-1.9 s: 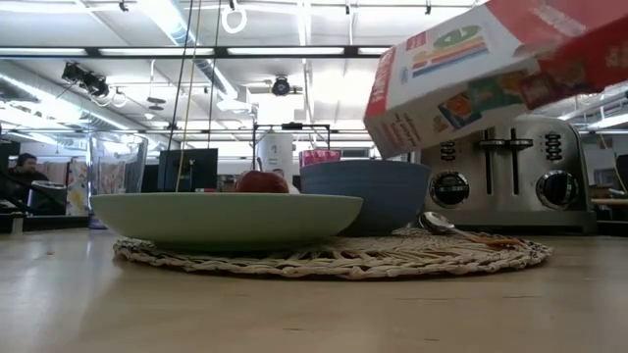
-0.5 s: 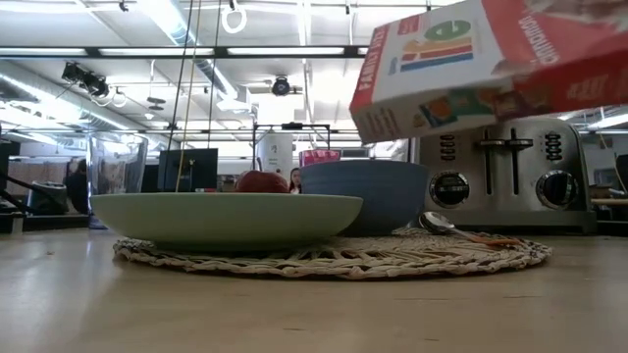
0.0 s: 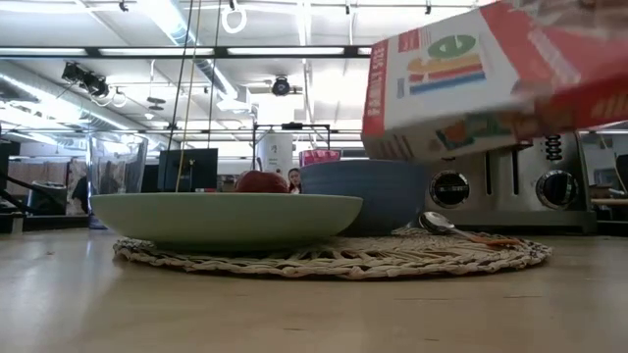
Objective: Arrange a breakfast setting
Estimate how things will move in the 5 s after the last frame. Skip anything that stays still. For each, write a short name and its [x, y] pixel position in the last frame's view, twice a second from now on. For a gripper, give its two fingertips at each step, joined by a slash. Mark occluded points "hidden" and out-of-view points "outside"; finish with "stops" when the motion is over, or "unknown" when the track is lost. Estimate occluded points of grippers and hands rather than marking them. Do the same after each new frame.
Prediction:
red and white cereal box: [518, 76] [504, 67] [496, 70] [490, 67] [484, 60] [490, 50] [500, 38] [505, 27] hidden hidden hidden

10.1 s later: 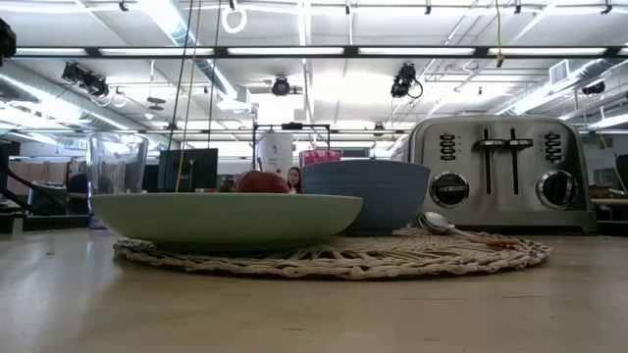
robot's right gripper: outside outside outside outside outside outside outside [327, 59]/[337, 71] [302, 132]/[311, 137] [303, 159]/[308, 160] [307, 167]/[308, 167]

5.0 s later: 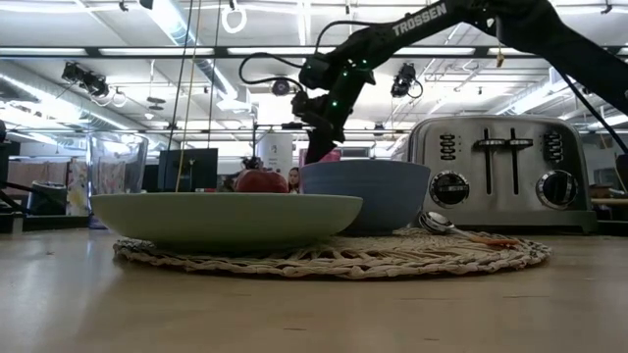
pink cup: [320, 184] [337, 117] [436, 59] [398, 85] [369, 145] [368, 165] [368, 169] [365, 172] [374, 174] stops
light green plate: [227, 220] [227, 220] [227, 220] [227, 220] [227, 220] [225, 220] [211, 220] stops
robot's right gripper: [307, 167]/[308, 167] [328, 97]/[328, 98] [418, 19]/[418, 19] [390, 53]/[390, 53] [358, 115]/[358, 115] [352, 135]/[353, 135] [352, 135]/[354, 136] [352, 133]/[353, 135] [365, 135]/[365, 135] [362, 138]/[362, 138] [351, 126]/[356, 129]

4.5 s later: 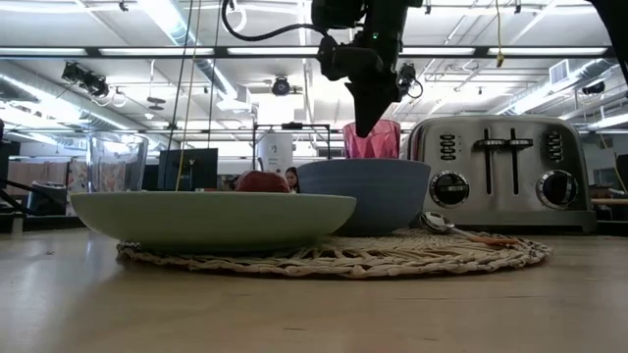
robot's left gripper: outside outside outside outside [147, 25]/[142, 10] outside [161, 55]/[156, 42] [172, 91]/[169, 81] stops
robot's right gripper: [362, 138]/[362, 138] [351, 126]/[356, 129] outside/[328, 1] outside [421, 10]/[417, 18] [478, 24]/[473, 31] [497, 49]/[492, 55] [498, 77]/[493, 84] [498, 85]/[493, 91] stops

